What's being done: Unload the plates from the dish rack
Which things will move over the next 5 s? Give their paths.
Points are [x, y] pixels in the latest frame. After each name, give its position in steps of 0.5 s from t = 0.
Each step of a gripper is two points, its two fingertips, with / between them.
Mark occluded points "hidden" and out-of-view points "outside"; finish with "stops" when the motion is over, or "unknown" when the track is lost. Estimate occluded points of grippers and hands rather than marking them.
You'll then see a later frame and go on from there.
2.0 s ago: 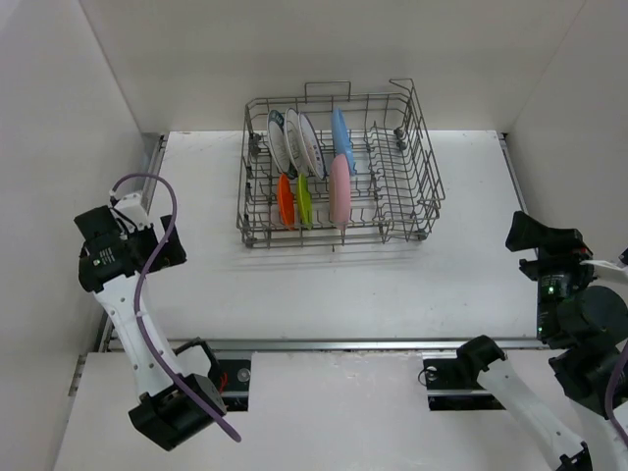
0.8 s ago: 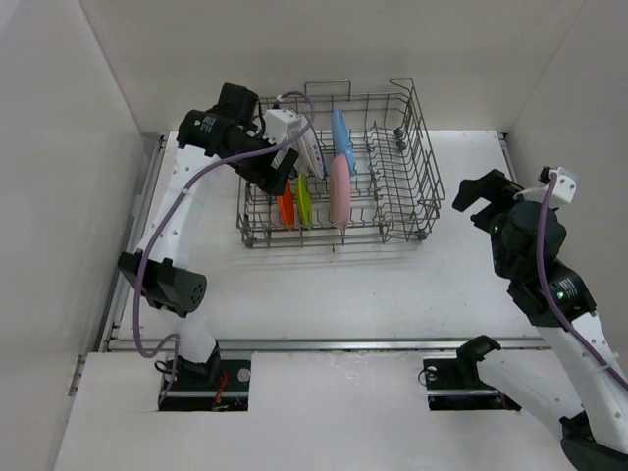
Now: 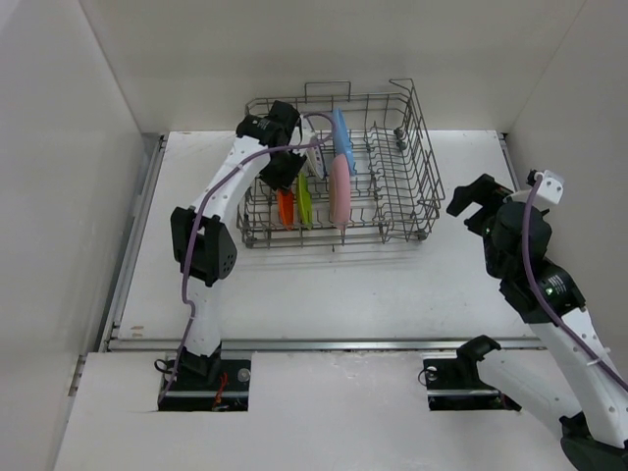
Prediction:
orange plate: [285, 201] [283, 191] [264, 167] [227, 163] [205, 225] [202, 246] [202, 249] stops
robot's left gripper: [280, 190]/[287, 194] [279, 184]/[285, 186] [269, 151]/[271, 152] [179, 148]/[181, 148] [177, 232]/[179, 231] [180, 243]/[182, 241] [173, 251]/[190, 241] [171, 226]/[196, 219] [195, 211]/[218, 207] stops
robot's right gripper: [458, 187]/[493, 205] [459, 187]/[495, 204] [457, 183]/[494, 199] [407, 170]/[444, 171] [311, 172]/[347, 159] [294, 194]/[319, 184] [291, 201]/[305, 197] [297, 197]/[297, 197] [299, 196]/[302, 195] [300, 194]/[303, 192] [311, 138]/[313, 138]

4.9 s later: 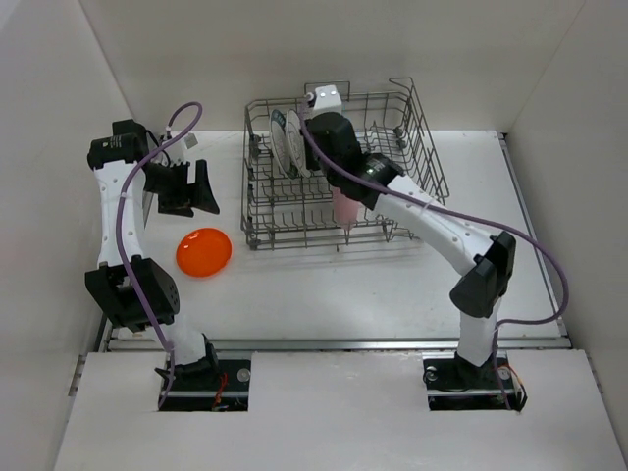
lime green plate: hidden [286, 167] [277, 190] [274, 193] [275, 196] [279, 203] [278, 204] [271, 207] [249, 198] [214, 217] [198, 240]
robot's left gripper: [195, 214]/[218, 211] [198, 203]/[222, 199] [214, 198]/[238, 197] [218, 200]/[239, 197] [224, 203]/[243, 200] [210, 192]/[232, 190] [240, 196]/[260, 196] [255, 200]/[258, 200] [240, 195]/[241, 195] [183, 199]/[185, 198] [181, 235]/[183, 234]
robot's right gripper: [308, 146]/[310, 145] [274, 187]/[275, 186] [265, 217]/[265, 216] [263, 220]/[263, 219] [261, 224]/[262, 223] [266, 227]/[267, 227] [265, 228]/[265, 227] [258, 233]/[258, 232] [249, 238]/[265, 213] [245, 223]/[273, 198] [260, 186]/[305, 167]

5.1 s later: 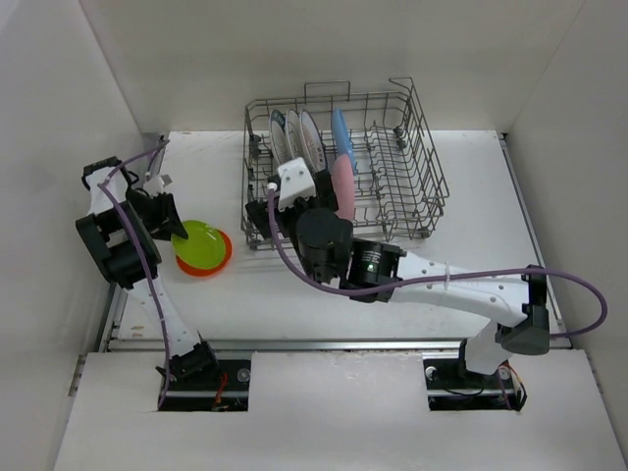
lime green plate: [198, 244] [208, 252] stops
pink plate: [343, 191] [343, 191] [343, 191] [347, 192] [343, 191] [343, 192] [342, 193] [338, 193] [340, 180] [352, 164] [316, 272]
robot's left gripper: [182, 240]/[189, 237] [174, 253]/[193, 246] [179, 251]/[199, 245] [155, 196]/[186, 202] [143, 172]/[179, 179] [149, 197]/[182, 202] [147, 203]/[182, 211] [151, 211]/[185, 217] [159, 224]/[192, 229] [162, 230]/[194, 235] [156, 228]/[191, 230]
robot's right gripper: [262, 197]/[304, 178] [273, 183]/[315, 171] [326, 161]/[355, 164] [323, 185]/[346, 186] [333, 167]/[356, 166] [334, 194]/[337, 194] [331, 195]/[337, 194] [327, 197]/[334, 195] [328, 177]/[335, 178] [331, 154]/[337, 154] [304, 299]/[308, 294]

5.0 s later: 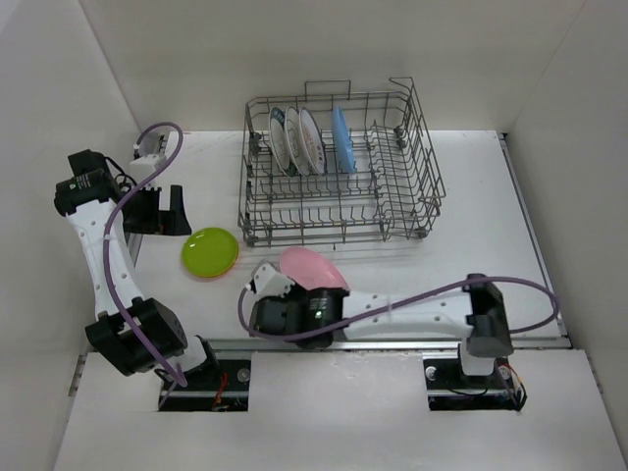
pink plate: [315, 275] [329, 285] [332, 288] [332, 288] [332, 288] [332, 288] [332, 288] [332, 288] hidden [332, 288] [332, 288]
blue plate: [342, 139] [342, 139] [342, 139] [342, 139] [342, 137] [346, 125] [358, 104] [333, 212] [333, 280] [332, 289] [333, 288]
robot's left gripper: [156, 228]/[191, 230] [159, 230]/[194, 231] [159, 234]/[193, 236] [152, 238]/[188, 242] [148, 242]/[184, 244] [148, 246]/[184, 246] [146, 240]/[182, 241] [147, 239]/[183, 239] [146, 238]/[182, 240] [147, 238]/[184, 240] [185, 184]/[219, 200]
robot's right gripper: [304, 300]/[308, 295] [310, 311]/[323, 299] [266, 259]/[303, 242] [328, 107]/[357, 108] [336, 141]/[345, 141] [330, 132]/[333, 131] [345, 88]/[349, 88] [309, 245]/[313, 243] [315, 300]/[318, 298] [288, 304]/[316, 280] [315, 167]/[352, 169]

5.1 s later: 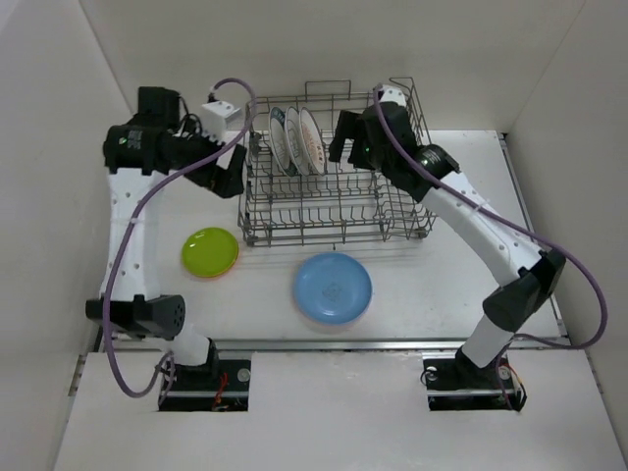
white plate with teal rim: [282, 141] [282, 141] [282, 141] [281, 141] [277, 135] [260, 116] [223, 127] [204, 176] [203, 187] stops
robot's left gripper: [211, 170]/[243, 188] [249, 134]/[282, 143] [249, 119]/[281, 126] [263, 137]/[282, 141] [266, 135]/[270, 135] [255, 115]/[259, 116] [168, 111]/[172, 111] [190, 178]/[193, 177] [179, 207]/[192, 199] [167, 179]/[190, 168] [271, 111]/[303, 118]
robot's right gripper: [332, 147]/[367, 152] [387, 104]/[420, 115] [391, 110]/[424, 120] [396, 117]/[430, 127] [399, 127]/[433, 136] [396, 126]/[430, 135] [384, 128]/[418, 136] [378, 131]/[413, 137] [379, 132]/[414, 137] [376, 135]/[411, 139] [380, 138]/[414, 143]

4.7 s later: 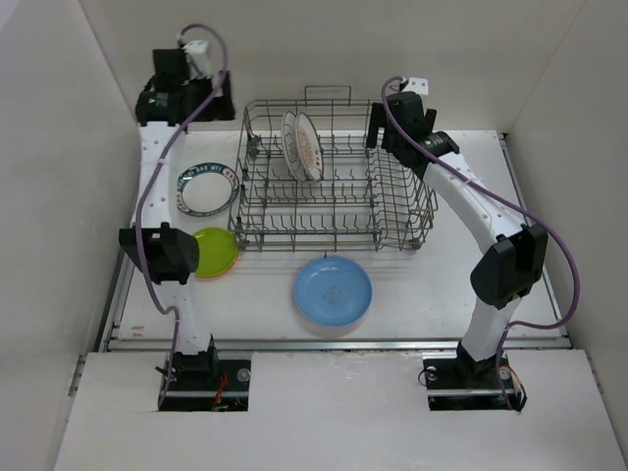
white plate with thin rings: [293, 146] [293, 146] [293, 146] [291, 145] [285, 130] [280, 126] [274, 114] [228, 112] [211, 153] [204, 181] [203, 189]
robot's left gripper: [202, 113]/[235, 112] [268, 125]/[294, 128] [272, 132]/[290, 133] [281, 138]/[284, 138] [274, 120]/[277, 120] [266, 113]/[269, 113] [256, 100]/[258, 101] [183, 98]/[185, 98] [177, 150]/[179, 149] [179, 176]/[184, 174] [176, 192]/[200, 191]
robot's right gripper: [377, 136]/[412, 140] [382, 149]/[417, 153] [384, 150]/[418, 154] [384, 151]/[418, 155] [384, 149]/[418, 153] [384, 149]/[419, 152] [386, 148]/[421, 151] [385, 149]/[420, 151] [381, 148]/[416, 150] [380, 142]/[415, 143] [378, 137]/[412, 138]

